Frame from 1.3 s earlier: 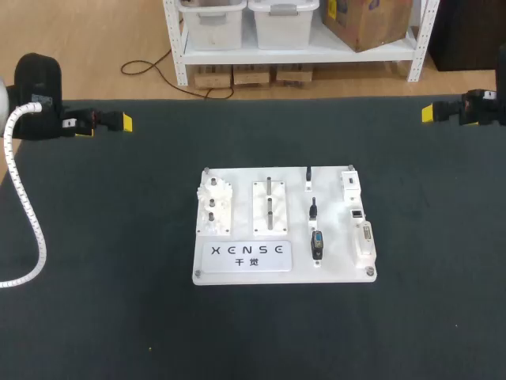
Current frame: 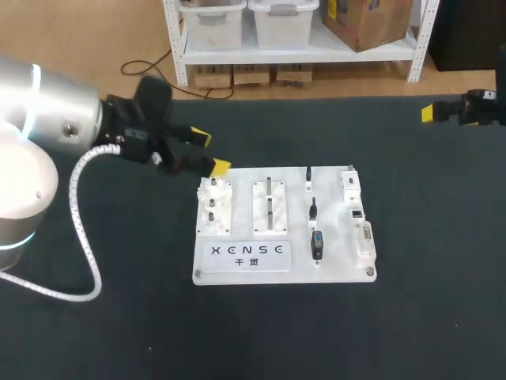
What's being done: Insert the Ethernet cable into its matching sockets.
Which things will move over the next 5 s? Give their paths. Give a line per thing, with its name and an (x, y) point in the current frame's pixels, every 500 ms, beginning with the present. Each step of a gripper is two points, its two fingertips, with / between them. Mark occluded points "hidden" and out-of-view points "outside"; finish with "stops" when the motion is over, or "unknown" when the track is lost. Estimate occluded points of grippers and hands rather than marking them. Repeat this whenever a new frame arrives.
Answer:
black Ethernet plug: (313, 210) (313, 210) (313, 210) (313, 210) (313, 210) (313, 210) (313, 210) (313, 210) (313, 210) (314, 208) (322, 204)
robot's left gripper: (207, 141)/(225, 168) (232, 159)/(236, 198) (239, 179)/(244, 217) (241, 177)/(248, 214) stops
robot's right gripper: (425, 117)/(460, 120) (425, 117)/(460, 120) (425, 117)/(460, 120) (425, 117)/(460, 120) (379, 131)/(415, 127) (329, 163)/(373, 160) (301, 193)/(348, 185) (295, 207)/(343, 200) (302, 211)/(332, 207) (312, 212)/(319, 211) (316, 200)/(323, 200)

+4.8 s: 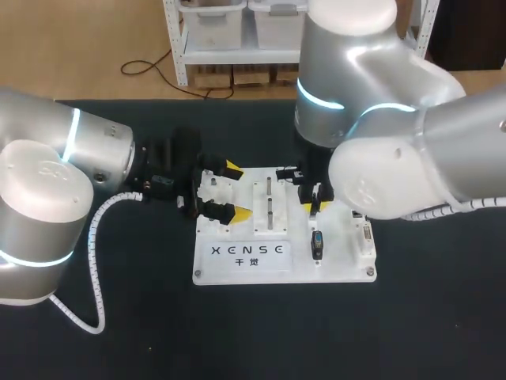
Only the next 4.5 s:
black Ethernet plug: (315, 206) (333, 202) (352, 199) (360, 201) stops
robot's right gripper: (312, 209)/(319, 208) (336, 194)/(343, 193) (352, 200)/(359, 200) (357, 204)/(364, 204) (358, 204)/(365, 204) (357, 205)/(364, 204) (357, 205)/(364, 205) (357, 205)/(364, 204) (357, 207)/(364, 206) (358, 209)/(365, 208)

